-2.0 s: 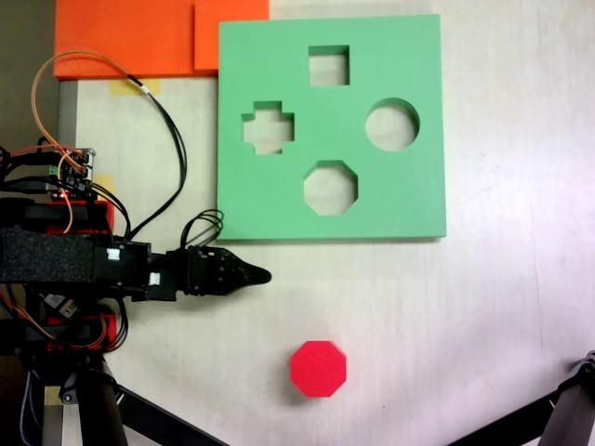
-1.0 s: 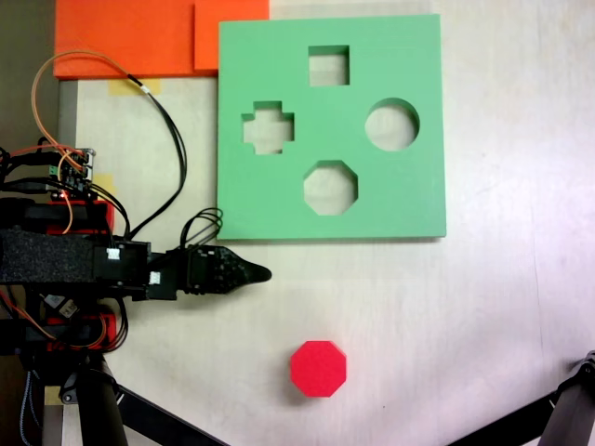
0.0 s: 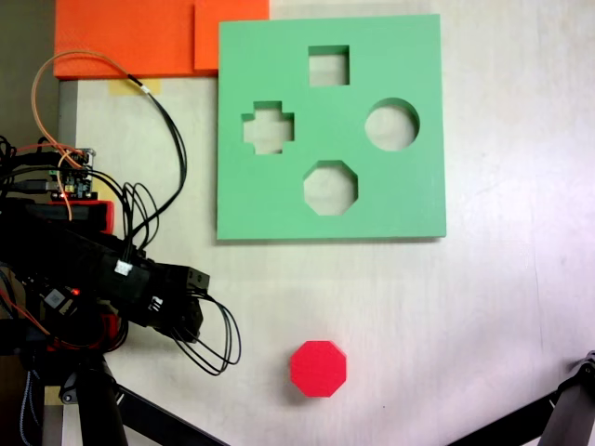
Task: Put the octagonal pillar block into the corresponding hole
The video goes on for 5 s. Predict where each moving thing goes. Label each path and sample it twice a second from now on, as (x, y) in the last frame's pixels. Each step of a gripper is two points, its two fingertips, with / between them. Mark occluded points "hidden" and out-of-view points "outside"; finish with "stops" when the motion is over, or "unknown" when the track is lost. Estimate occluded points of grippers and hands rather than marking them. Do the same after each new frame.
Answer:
red octagonal pillar block: (318, 368) (318, 368) (318, 368) (318, 368) (319, 369) (313, 372) (305, 340) (306, 270) (301, 218) (307, 194) (321, 190)
black robot gripper: (193, 297)/(187, 340) (230, 306)/(225, 354) (282, 335)/(272, 390) (315, 341)/(310, 407) (321, 343)/(318, 399) (312, 346)/(309, 398) (299, 314)/(292, 368) (297, 244)/(287, 298) (293, 191)/(282, 245) (302, 168)/(288, 220) (319, 163)/(301, 214)

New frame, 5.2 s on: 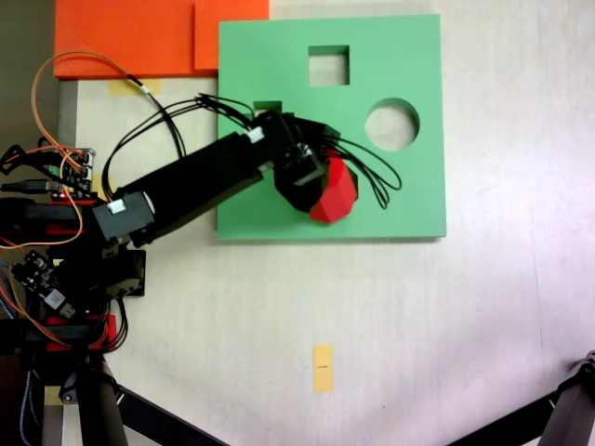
red octagonal pillar block: (326, 188) (328, 180) (329, 178) (329, 179) (329, 179) (326, 175) (325, 174) (326, 175) (328, 178) stops
black robot gripper: (326, 162)/(306, 211) (329, 154)/(308, 203) (325, 152)/(315, 204) (324, 152)/(316, 205) (324, 152)/(316, 206) (319, 148)/(311, 202) (316, 148)/(310, 201) (318, 149)/(311, 203) (320, 151)/(313, 205) (323, 153)/(317, 206) (327, 155)/(322, 208)

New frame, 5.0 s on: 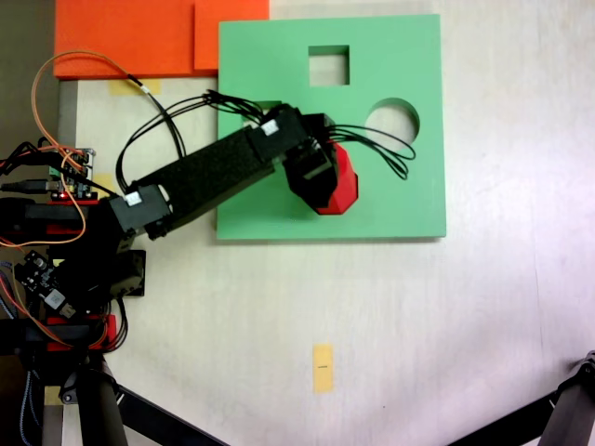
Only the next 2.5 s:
black robot gripper: (327, 155)/(322, 208) (325, 162)/(319, 236) (306, 195)/(303, 242) (287, 229)/(287, 249) (271, 256)/(274, 254) (269, 259)/(271, 258)

